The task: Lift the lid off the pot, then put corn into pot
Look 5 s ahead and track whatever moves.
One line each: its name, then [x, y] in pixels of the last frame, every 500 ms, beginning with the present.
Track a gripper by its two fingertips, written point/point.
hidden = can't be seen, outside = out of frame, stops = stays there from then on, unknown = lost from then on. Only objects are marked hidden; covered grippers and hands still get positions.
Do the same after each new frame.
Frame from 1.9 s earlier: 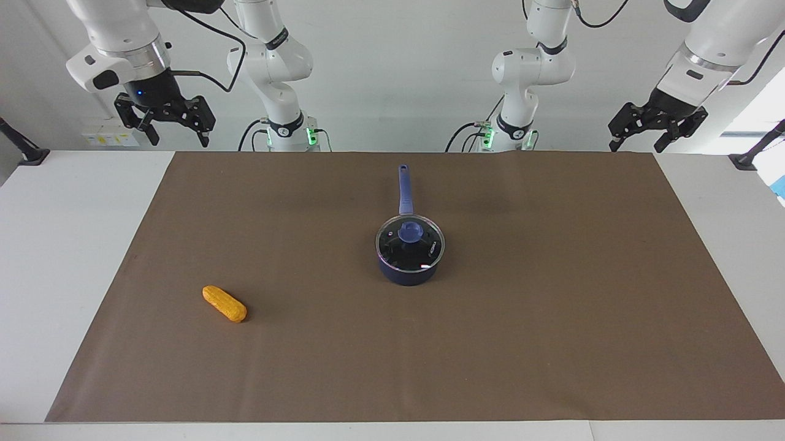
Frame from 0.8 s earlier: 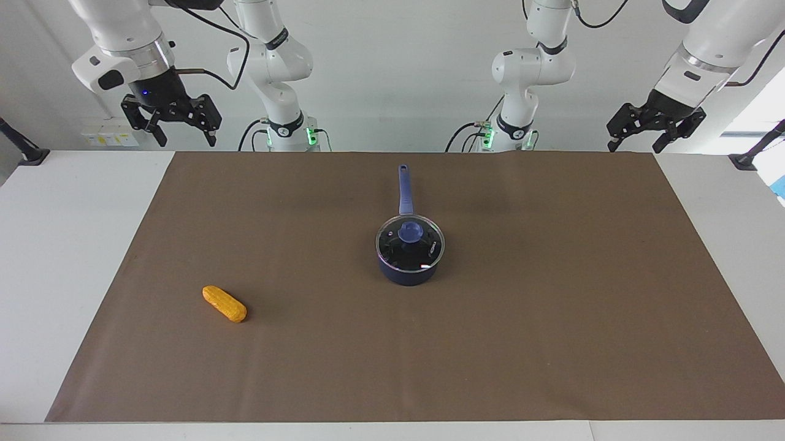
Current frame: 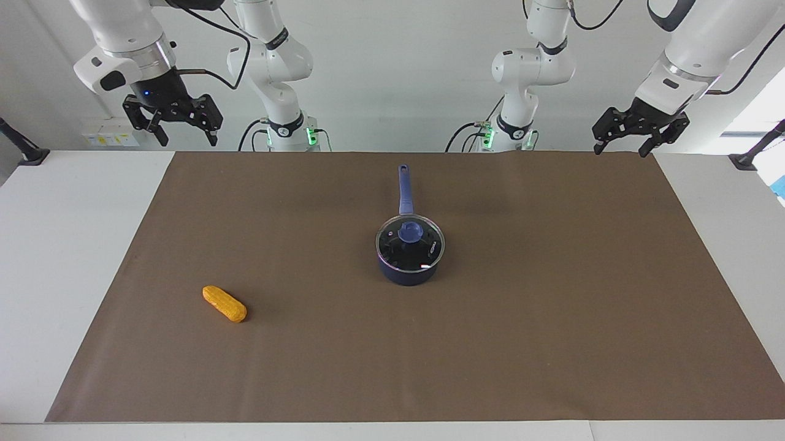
robot's left gripper: [600, 151]/[642, 153] [583, 161]/[624, 164] [558, 170]/[599, 173] [526, 183]/[567, 184] [489, 195]/[528, 194] [453, 203]/[491, 201] [420, 217]/[455, 212] [402, 220]/[437, 214] [398, 226]/[433, 221] [397, 234]/[431, 229] [394, 236]/[428, 230]
robot's right gripper: [166, 143]/[212, 143] [168, 150]/[214, 148] [178, 178]/[222, 173] [198, 241]/[238, 234] [207, 289]/[244, 275] [200, 311]/[234, 290] [212, 318]/[245, 296] [211, 318]/[243, 296] [214, 318]/[242, 298] [222, 314]/[236, 305] [225, 311]/[240, 304]

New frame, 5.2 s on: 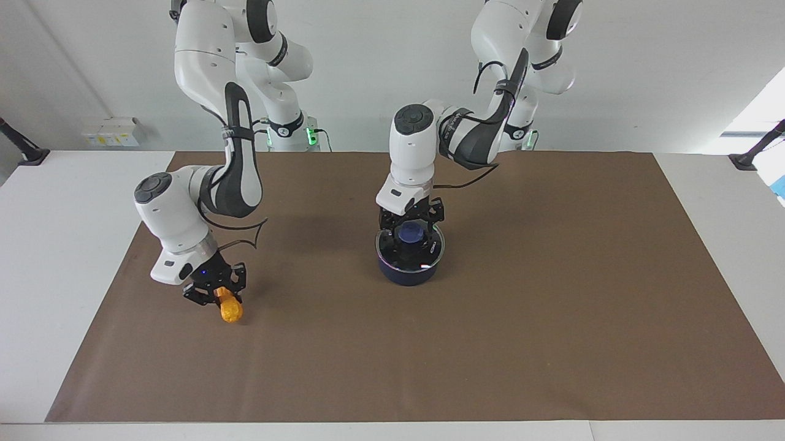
yellow corn cob: [227, 304] [224, 295] [226, 290] [226, 290] [226, 290] [226, 290] [234, 283] [257, 263] [325, 250] [375, 248] [400, 249]
glass lid with blue knob: [410, 243] [410, 243] [410, 243] [410, 243] [408, 242] [406, 240] [414, 235] [465, 242] [522, 238] [556, 236] [587, 232]
robot's left gripper: [394, 236]/[428, 231] [396, 237]/[430, 232] [397, 240]/[431, 235] [398, 240]/[428, 236] [398, 240]/[423, 237] [399, 238]/[421, 236] [408, 232]/[431, 230] [457, 236]/[483, 237] [516, 232]/[542, 235] [552, 233]/[578, 236] [584, 228]/[609, 232]
robot's right gripper: [223, 308]/[238, 302] [221, 299]/[237, 295] [221, 293]/[238, 290] [221, 293]/[238, 290] [221, 293]/[237, 290] [221, 293]/[237, 290] [231, 285]/[248, 283] [250, 261]/[267, 261] [325, 246]/[341, 248] [369, 248]/[384, 250] [394, 249]/[409, 251]

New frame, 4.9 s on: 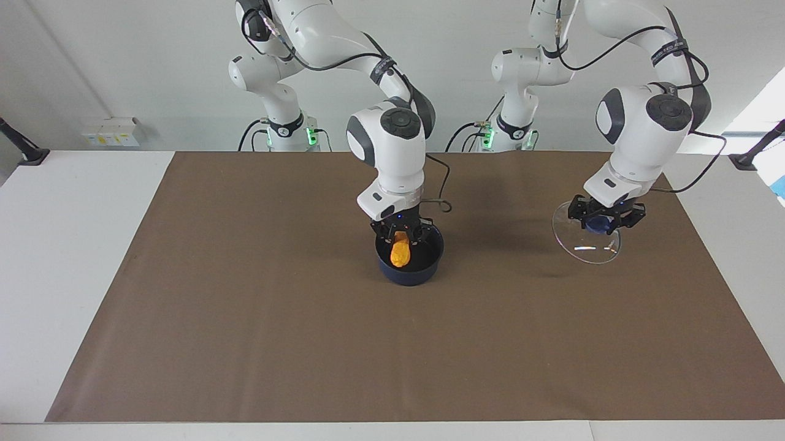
robot's left gripper: [582, 229]/[607, 233] [581, 232]/[604, 236] [580, 239]/[602, 243] [577, 241]/[599, 245] [572, 237]/[603, 244] [576, 240]/[612, 246] [583, 237]/[620, 237] [594, 218]/[632, 217] [607, 188]/[647, 187] [615, 169]/[657, 168] [610, 167]/[652, 165]
robot's right gripper: [393, 249]/[408, 250] [396, 254]/[411, 255] [400, 254]/[415, 255] [400, 257]/[415, 258] [401, 257]/[415, 258] [399, 257]/[416, 258] [396, 257]/[415, 259] [396, 250]/[426, 254] [361, 231]/[398, 235] [314, 225]/[354, 230] [258, 184]/[301, 187]

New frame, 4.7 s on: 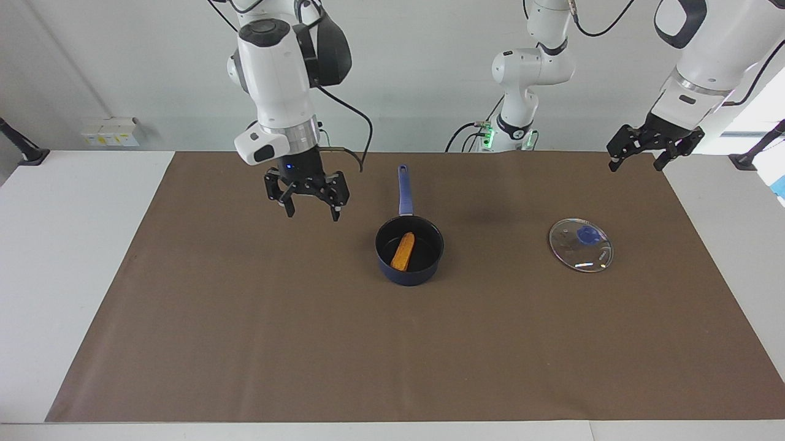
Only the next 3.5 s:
robot's right gripper: [291, 214]/[332, 218] [232, 167]/[276, 169] [175, 154]/[219, 156] [174, 152]/[218, 153] [174, 145]/[218, 146] [172, 140]/[217, 140] stops

